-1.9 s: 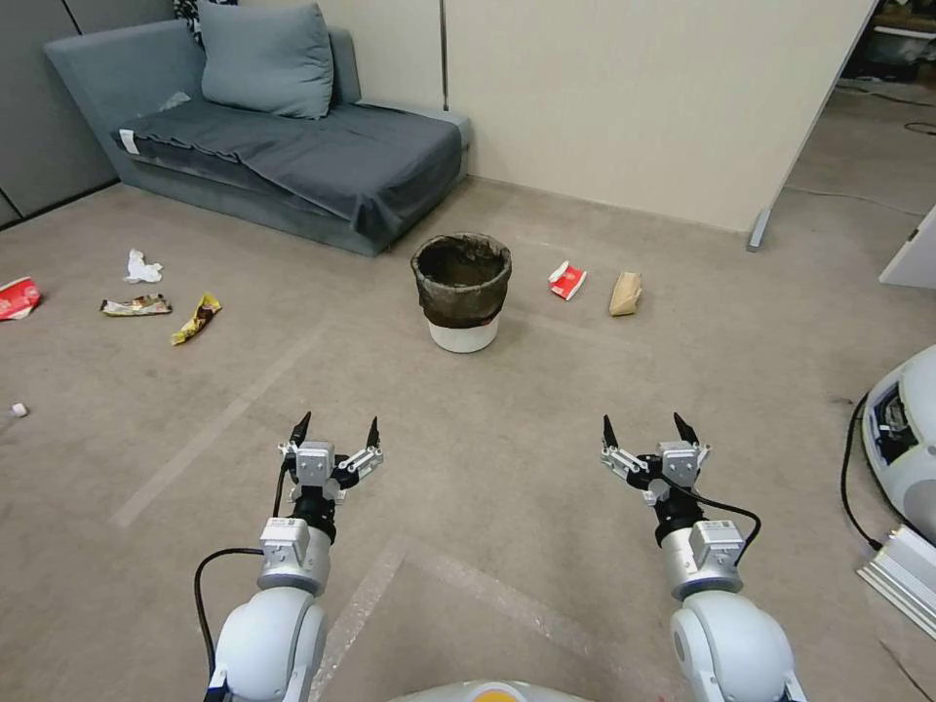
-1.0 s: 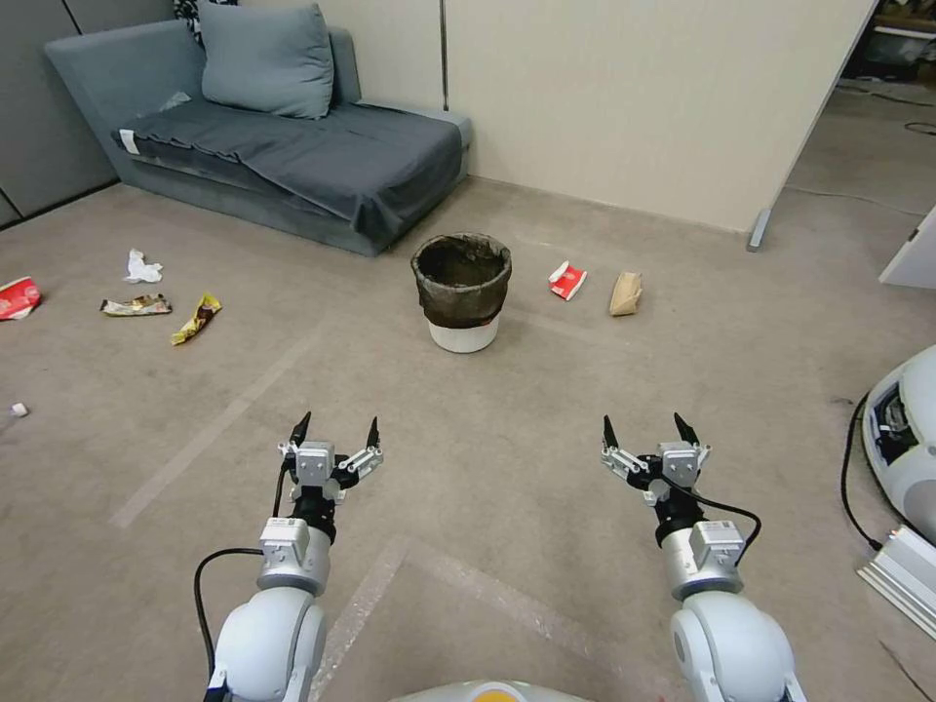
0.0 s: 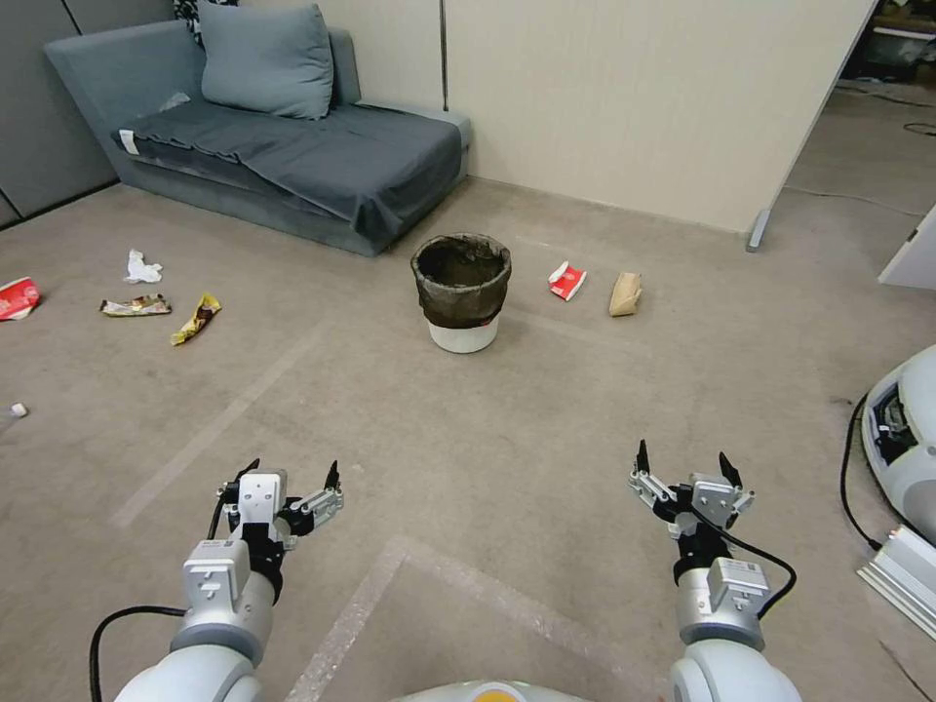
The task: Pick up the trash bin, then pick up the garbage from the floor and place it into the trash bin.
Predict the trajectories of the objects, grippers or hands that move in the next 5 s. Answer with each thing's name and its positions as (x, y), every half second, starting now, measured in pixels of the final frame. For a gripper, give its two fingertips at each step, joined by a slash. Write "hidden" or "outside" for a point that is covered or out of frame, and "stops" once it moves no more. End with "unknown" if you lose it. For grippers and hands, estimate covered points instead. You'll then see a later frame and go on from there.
trash bin with black liner: (462, 293) (462, 295) (461, 298) (461, 301) (460, 308) (460, 315) (459, 325) (458, 339) (454, 359) (453, 381) (453, 407)
brown paper bag: (626, 294) (626, 297) (627, 299) (628, 303) (630, 309) (632, 315) (635, 324) (640, 336) (646, 352) (654, 371) (663, 393)
crushed red and white paper cup: (567, 281) (568, 283) (568, 285) (569, 288) (570, 294) (571, 299) (573, 308) (575, 320) (578, 334) (581, 351) (586, 371)

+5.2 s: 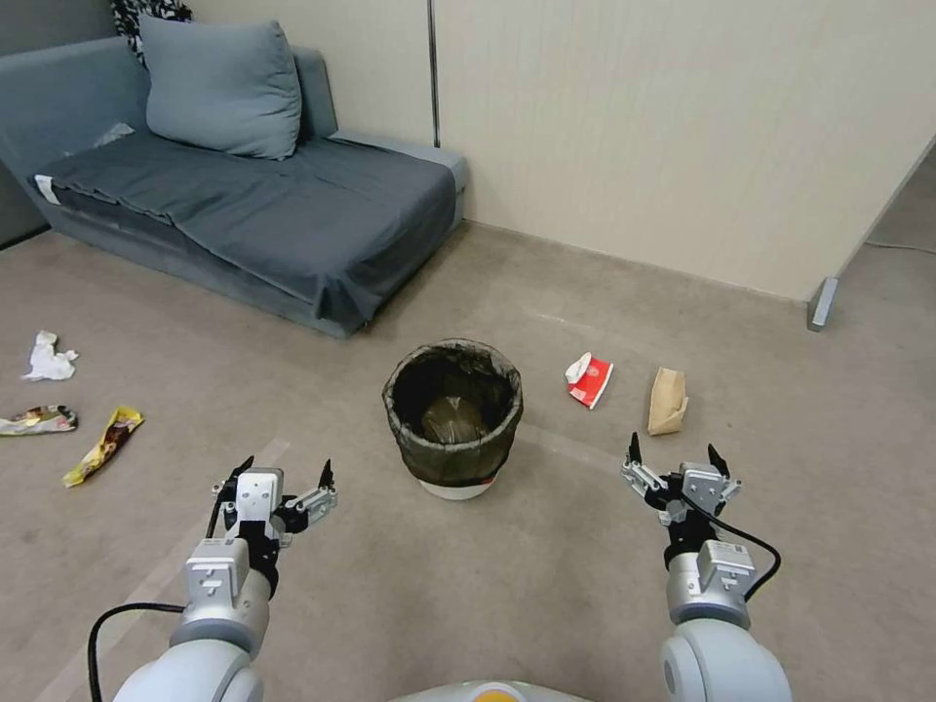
trash bin with black liner: (453, 418) (453, 450) (452, 477) stops
brown paper bag: (667, 402) (679, 429) (688, 449) stops
crushed red and white paper cup: (589, 380) (595, 405) (601, 425) stops
robot's left gripper: (251, 461)/(328, 461) (250, 461)/(328, 461) (250, 461)/(328, 461) (250, 461)/(328, 461) (250, 461)/(328, 461) (250, 461)/(328, 461) (273, 436)/(347, 440) (313, 394)/(382, 405) (359, 365)/(420, 378) (388, 404)/(443, 417) (368, 443)/(422, 451)

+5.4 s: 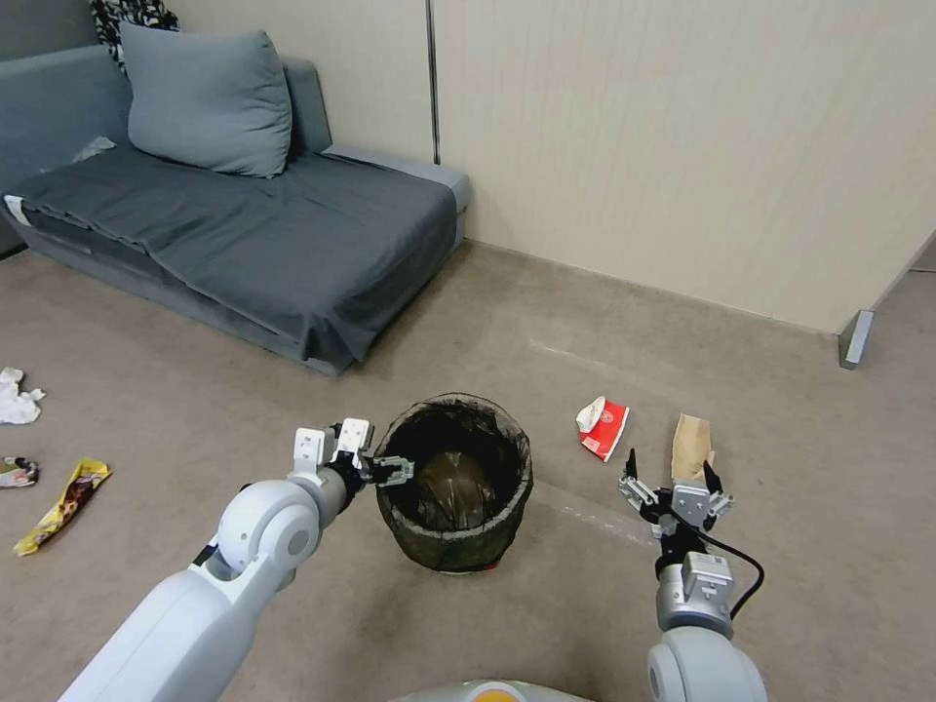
trash bin with black liner: (452, 483) (452, 483) (452, 483) (456, 486) (464, 493) (462, 480) (461, 466) (462, 433) (450, 414) (444, 410) (444, 404)
robot's left gripper: (361, 446)/(416, 453) (364, 455)/(418, 462) (373, 466)/(425, 473) (386, 467)/(423, 472) (402, 468)/(410, 469) (400, 470)/(401, 470) (397, 428)/(398, 428) (391, 376)/(391, 377) (374, 353)/(374, 353) (363, 355)/(363, 355) (364, 347)/(364, 347)

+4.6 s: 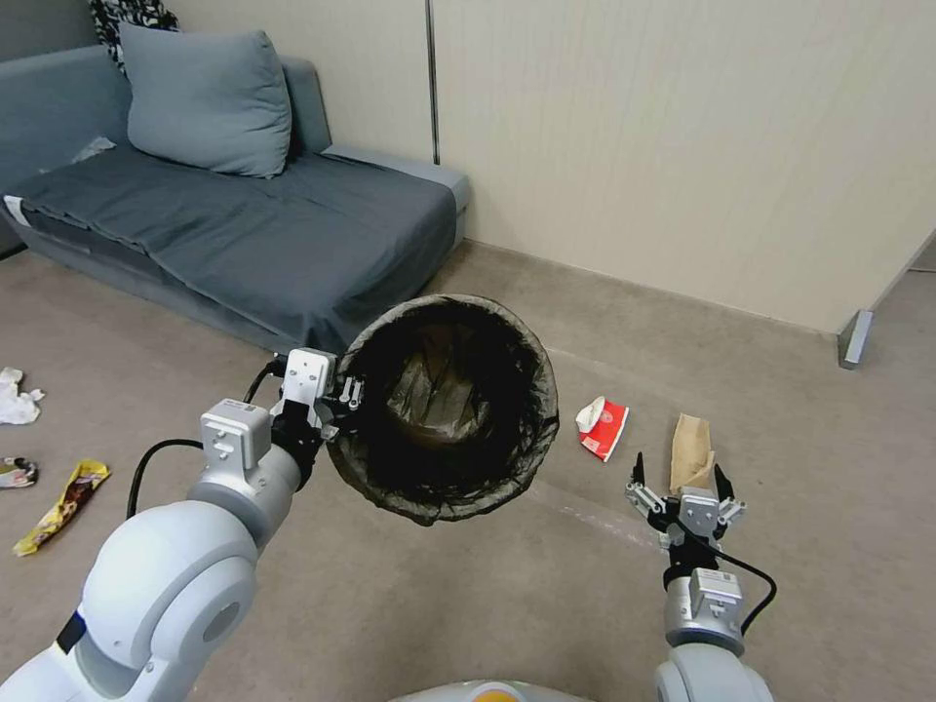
brown paper bag: (690, 453) (690, 453) (690, 453) (690, 453) (690, 453) (690, 453) (690, 453) (690, 453) (694, 454) (708, 458) (709, 459)
robot's right gripper: (715, 467)/(641, 456) (725, 450)/(652, 433) (735, 410)/(671, 394) (727, 423)/(670, 408) (733, 448)/(678, 435) (712, 450)/(662, 438) (720, 454)/(669, 442) (717, 460)/(668, 446) (716, 465)/(669, 448) (748, 471)/(698, 452) (725, 470)/(692, 458)

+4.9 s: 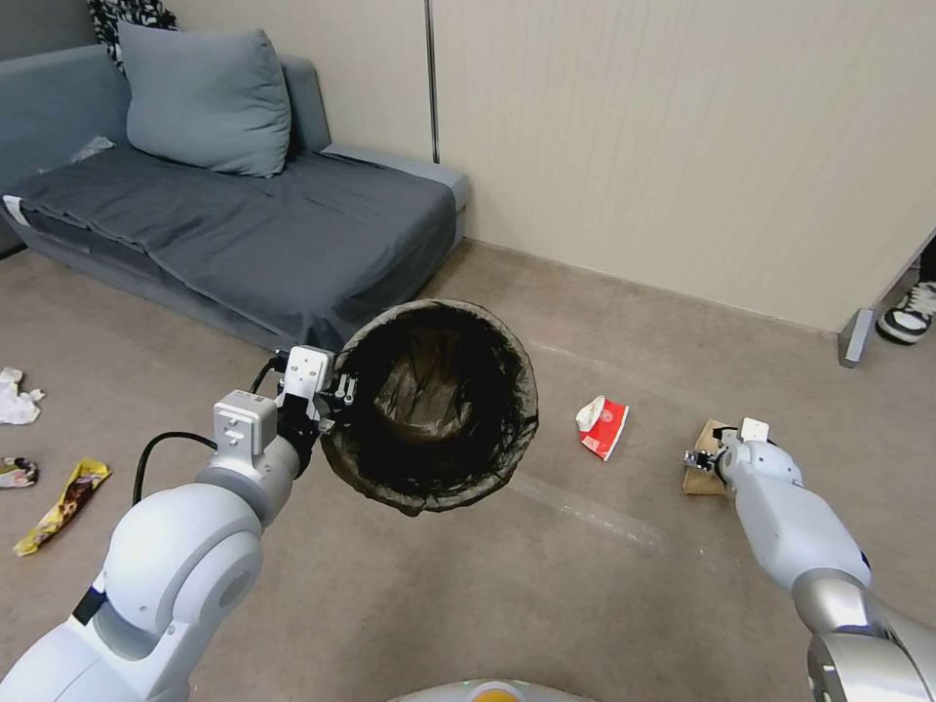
brown paper bag: (709, 459) (712, 457) (719, 414) (726, 313) (643, 223) (463, 223) (399, 316) (419, 351) (434, 349) (431, 402) (428, 437)
robot's right gripper: (728, 471)/(690, 457) (722, 467)/(711, 463) (749, 445)/(748, 445) (785, 356)/(785, 356) (645, 192)/(644, 192) (438, 233)/(438, 233) (419, 338)/(419, 338) (438, 360)/(434, 362) (472, 332)/(431, 347) (499, 331)/(437, 351) (605, 276)/(539, 284)

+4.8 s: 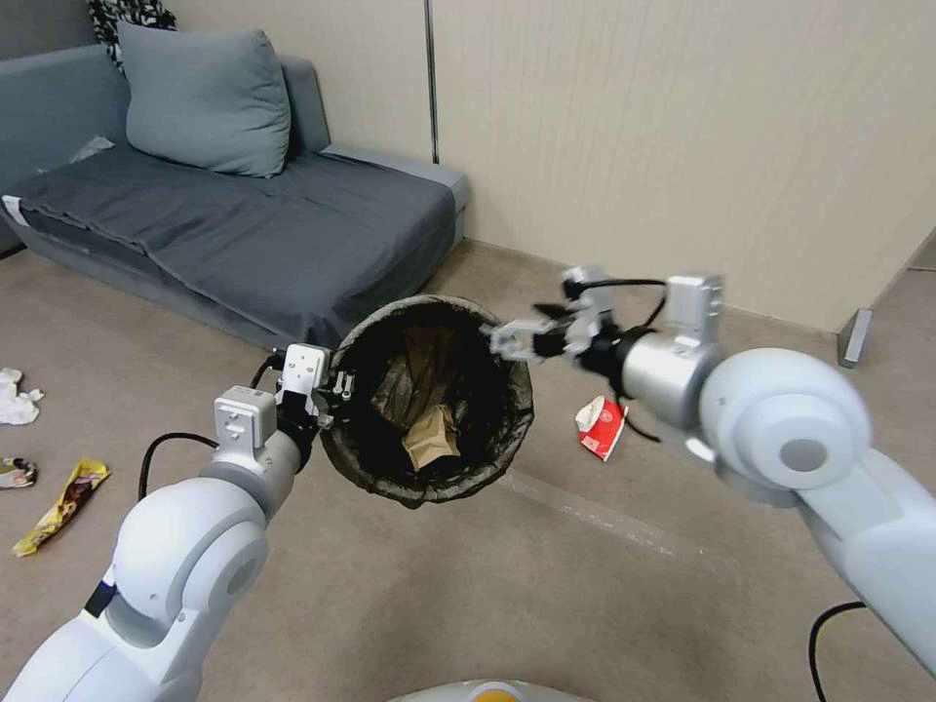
trash bin with black liner: (426, 401) (418, 407) (411, 431) (417, 445) (408, 446) (401, 442) stops
brown paper bag: (430, 434) (426, 442) (423, 467) (431, 480) (423, 481) stops
robot's left gripper: (351, 351)/(352, 351) (342, 359)/(342, 359) (333, 388)/(333, 388) (334, 402)/(334, 402) (325, 405)/(325, 405) (317, 400)/(317, 400) stops
robot's right gripper: (538, 304)/(476, 315) (725, 270)/(649, 271) (789, 349)/(704, 338) (781, 383)/(698, 368) (728, 409)/(657, 400) (630, 389)/(579, 383) (586, 380)/(541, 373) (613, 401)/(569, 392) (624, 415)/(582, 402) (619, 422)/(577, 408) (606, 421)/(582, 413)

